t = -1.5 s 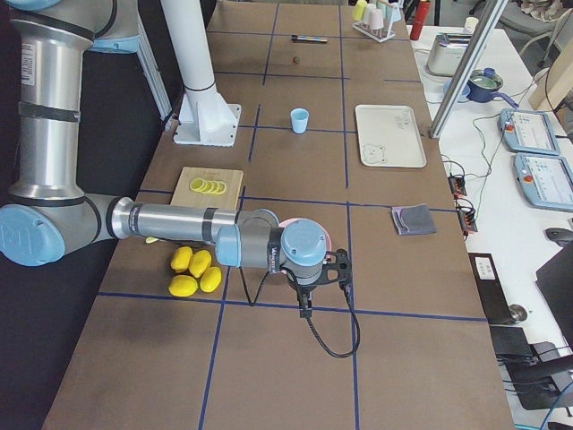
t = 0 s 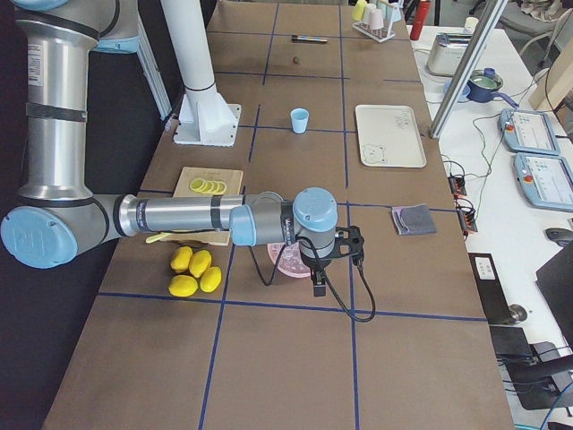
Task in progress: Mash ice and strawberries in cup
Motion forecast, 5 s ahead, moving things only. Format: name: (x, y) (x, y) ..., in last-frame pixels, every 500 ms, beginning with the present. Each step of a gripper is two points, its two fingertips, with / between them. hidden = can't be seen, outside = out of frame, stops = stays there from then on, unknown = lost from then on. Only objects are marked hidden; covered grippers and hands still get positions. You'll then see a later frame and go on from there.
robot's right gripper: (316, 258)/(319, 289) (306, 235)/(309, 263) (295, 233)/(299, 257) (287, 237)/(291, 255) (284, 237)/(286, 253) (282, 241)/(284, 256) (287, 243)/(290, 257) (287, 244)/(290, 259) stops

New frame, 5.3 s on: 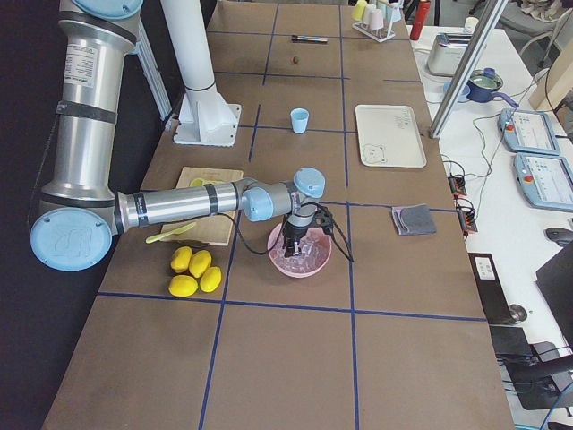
clear ice cube: (291, 255) (301, 242) (316, 215) (331, 163) (316, 128) (306, 111) (301, 111) (300, 112) (299, 113) hidden hidden
robot's right gripper: (286, 249)/(287, 256) (291, 245)/(293, 252) (314, 212)/(316, 219) (328, 157)/(330, 163) (313, 119)/(313, 124) (306, 104)/(305, 108) (300, 108)/(300, 112) (298, 109)/(298, 113) (299, 109)/(298, 113) (300, 105)/(299, 114) (306, 94)/(304, 108)

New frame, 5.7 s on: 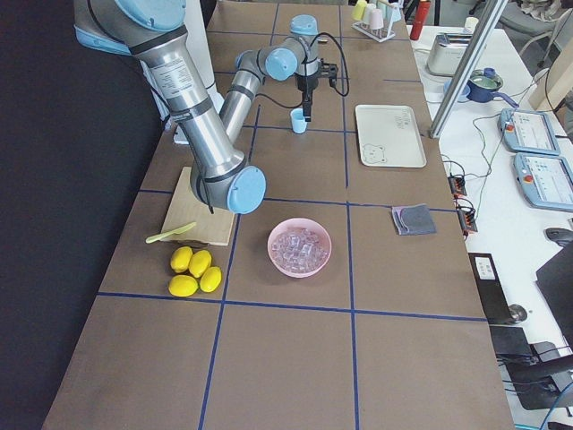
robot's right gripper: (309, 106)/(308, 122) (307, 138)/(307, 156) (307, 175)/(303, 197) (305, 204)/(300, 225) (302, 219)/(297, 240) (301, 229)/(296, 248) (298, 230)/(293, 247) (296, 232)/(292, 247) (296, 235)/(292, 250) (295, 237)/(292, 250) (296, 236)/(294, 241)

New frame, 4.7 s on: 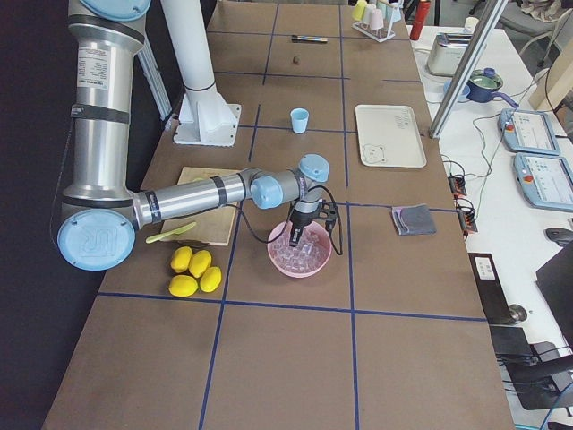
clear ice cube: (293, 246) (299, 226) (302, 191) (304, 155) (306, 120) (304, 112) (300, 112) (298, 111) hidden hidden hidden
robot's right gripper: (294, 240)/(293, 246) (300, 223)/(299, 229) (315, 184)/(314, 189) (317, 137)/(317, 141) (309, 114)/(309, 117) (302, 104)/(301, 107) (301, 107)/(300, 110) (299, 109)/(298, 113) (299, 105)/(297, 114) (305, 98)/(302, 111) (315, 105)/(312, 121)

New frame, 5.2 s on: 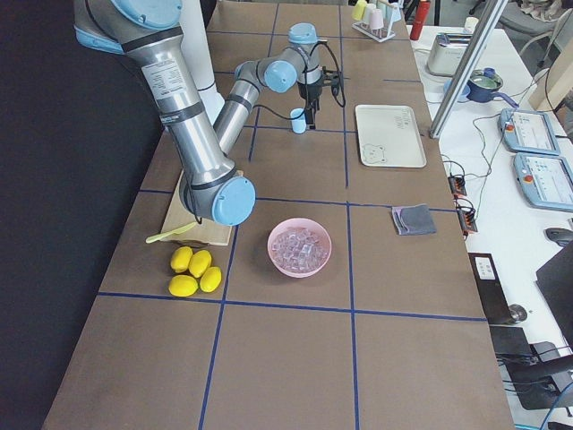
clear ice cube: (304, 254) (304, 254) (304, 254) (304, 254) (304, 254) (304, 254) (304, 254) (304, 254) (304, 254) (304, 252) (314, 225)
robot's right gripper: (317, 112)/(313, 129) (320, 146)/(318, 166) (319, 188)/(317, 212) (315, 218)/(311, 241) (313, 231)/(308, 254) (308, 233)/(304, 255) (307, 237)/(303, 257) (306, 241)/(303, 256) (307, 242)/(304, 255) (307, 244)/(305, 255) (314, 239)/(313, 245)

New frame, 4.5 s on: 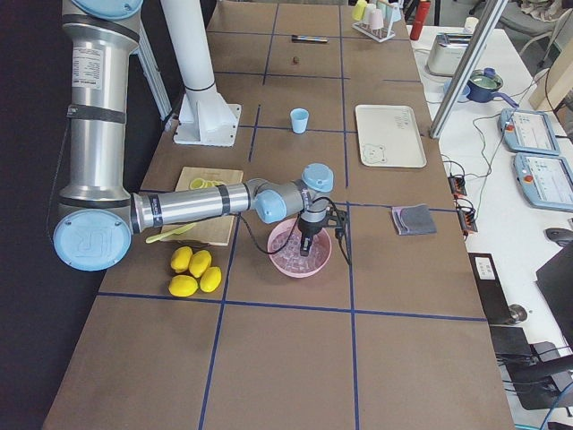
clear ice cube: (304, 254) (313, 227) (323, 200) (322, 171) (311, 141) (299, 110) hidden hidden hidden hidden hidden
robot's left gripper: outside outside outside outside outside outside outside outside outside outside outside/(321, 6)
robot's right gripper: (307, 244)/(304, 256) (313, 240)/(312, 246) (323, 207)/(322, 213) (326, 160)/(326, 165) (306, 123)/(306, 127) (300, 108)/(299, 111) (300, 108)/(300, 111) (301, 107)/(300, 110) (301, 103)/(300, 111) (307, 95)/(305, 108) (320, 105)/(320, 120)

